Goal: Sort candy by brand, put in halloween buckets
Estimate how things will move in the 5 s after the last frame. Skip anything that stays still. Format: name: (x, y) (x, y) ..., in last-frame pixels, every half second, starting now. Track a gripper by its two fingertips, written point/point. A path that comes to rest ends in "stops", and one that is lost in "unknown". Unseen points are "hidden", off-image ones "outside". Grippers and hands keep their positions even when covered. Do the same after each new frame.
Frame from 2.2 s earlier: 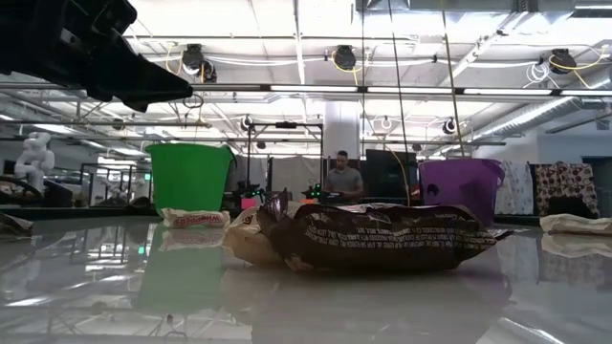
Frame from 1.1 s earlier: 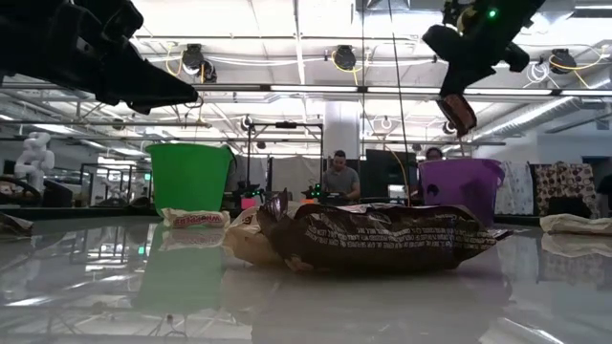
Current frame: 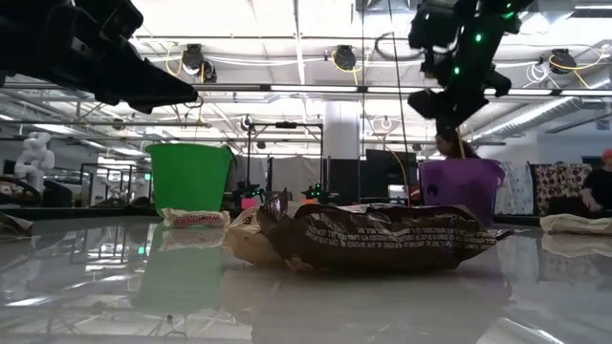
brown chocolate bar: (377, 237) (377, 237) (377, 237) (377, 237) (368, 236) (367, 234) (370, 203) (380, 130) (391, 57) (444, 106) (455, 139)
robot's right gripper: (440, 132)/(452, 128) (387, 73)/(390, 96) outside/(557, 67) (538, 140)/(447, 153) (478, 184)/(428, 188) (443, 209)/(414, 204) (442, 274)/(417, 260) (432, 236)/(430, 235) (415, 88)/(415, 88) (461, 112)/(461, 112) (473, 141)/(473, 141)

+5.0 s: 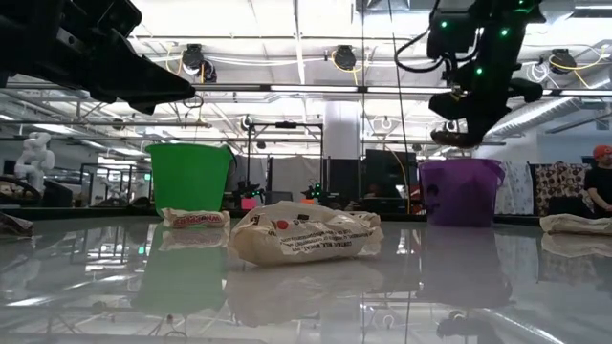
brown chocolate bar: (10, 225) (10, 225) (10, 225) (10, 225) (10, 225) (10, 225) hidden (124, 164) (342, 111) hidden hidden
robot's left gripper: (193, 91)/(187, 86) (194, 91)/(187, 86) (192, 97)/(185, 93) (148, 163)/(139, 157) (157, 157)/(149, 152) (160, 155)/(152, 150) (161, 155)/(154, 151) (161, 156)/(154, 152) (163, 154)/(155, 149) (171, 145)/(165, 141) (175, 142)/(169, 138)
robot's right gripper: (473, 141)/(473, 141) (464, 144)/(472, 142) (408, 118)/(417, 121) (270, 82)/(275, 92) outside/(23, 153) outside/(27, 208) outside/(24, 219) (153, 131)/(153, 131) (352, 86)/(352, 86) (443, 104)/(443, 104) (461, 151)/(463, 150)

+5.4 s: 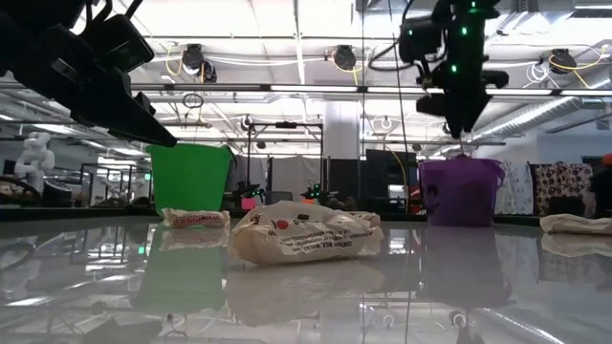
cream Whoppers packet: (354, 222) (354, 222) (354, 222) (354, 222) (355, 222) (356, 222) (355, 213) (339, 188) (275, 124) (221, 96) (197, 112)
robot's left gripper: (175, 142)/(169, 138) (170, 149)/(164, 145) (206, 127)/(205, 123) (295, 178)/(299, 177) (332, 231)/(340, 234) (330, 235)/(336, 237) (328, 233)/(330, 233) (327, 192)/(328, 190) (260, 109)/(262, 107) (194, 98)/(196, 99) (178, 121)/(181, 122)
robot's right gripper: (457, 138)/(467, 133) (405, 106)/(413, 111) (386, 59)/(386, 65) (399, 35)/(395, 39) (403, 49)/(399, 50) (407, 45)/(403, 48) (408, 45)/(404, 49) (408, 45)/(404, 49) (407, 45)/(404, 49) (401, 62)/(398, 65) (401, 71)/(399, 76)

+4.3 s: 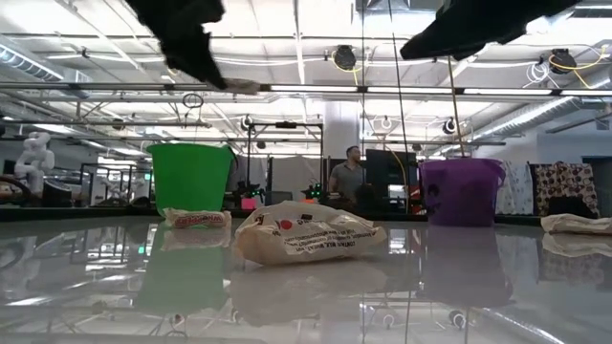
cream Whoppers packet: (237, 86) (197, 112) hidden hidden hidden hidden hidden hidden hidden hidden hidden
cream Whoppers packet: (197, 219) (197, 219) (197, 219) (197, 219) (197, 219) (197, 219) (197, 219) (197, 219) (198, 219) (201, 204) (207, 164)
robot's left gripper: (222, 90)/(224, 88) (180, 108)/(183, 110) (181, 129)/(184, 132) (185, 124)/(192, 131) (207, 110)/(211, 108) (180, 121)/(171, 110) (186, 171)/(184, 172) (194, 203)/(193, 207) (194, 225)/(194, 233) (193, 227)/(192, 232) (199, 202)/(198, 203)
robot's right gripper: (404, 53)/(401, 56) (401, 64)/(398, 68) (400, 90)/(399, 94) (400, 105)/(399, 111) stops

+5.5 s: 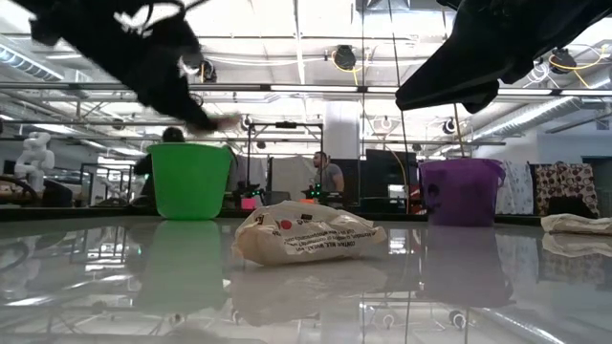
cream Whoppers packet: (213, 124) (201, 100) (189, 114) hidden hidden hidden hidden hidden hidden hidden hidden
robot's left gripper: (215, 130)/(215, 130) (198, 97)/(201, 97) (190, 119)/(193, 119) (195, 117)/(200, 113) (133, 67)/(110, 36) outside outside outside outside outside outside

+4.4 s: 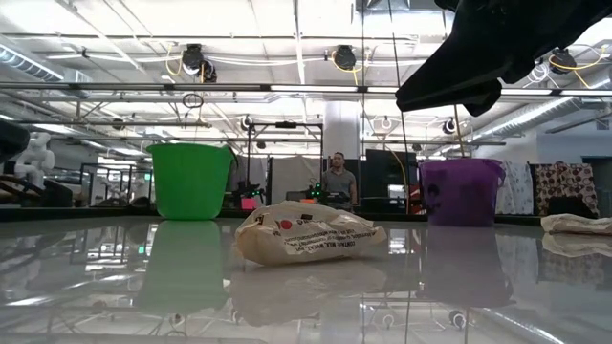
cream Whoppers packet: hidden hidden (223, 47) (209, 102) (197, 135) hidden hidden hidden hidden hidden hidden
robot's left gripper: outside outside (228, 49)/(226, 50) (208, 102)/(210, 103) (196, 142)/(200, 144) (207, 142)/(216, 145) (294, 150)/(300, 148) (328, 193)/(328, 200) (327, 203)/(326, 206) (317, 218)/(316, 219) (312, 213)/(312, 213)
robot's right gripper: (398, 101)/(398, 108) (398, 101)/(398, 108) (398, 101)/(397, 108) (398, 102)/(398, 108) (398, 102)/(398, 108) (398, 102)/(398, 108) (391, 105)/(391, 110) (392, 106)/(392, 111) (403, 118)/(401, 122) stops

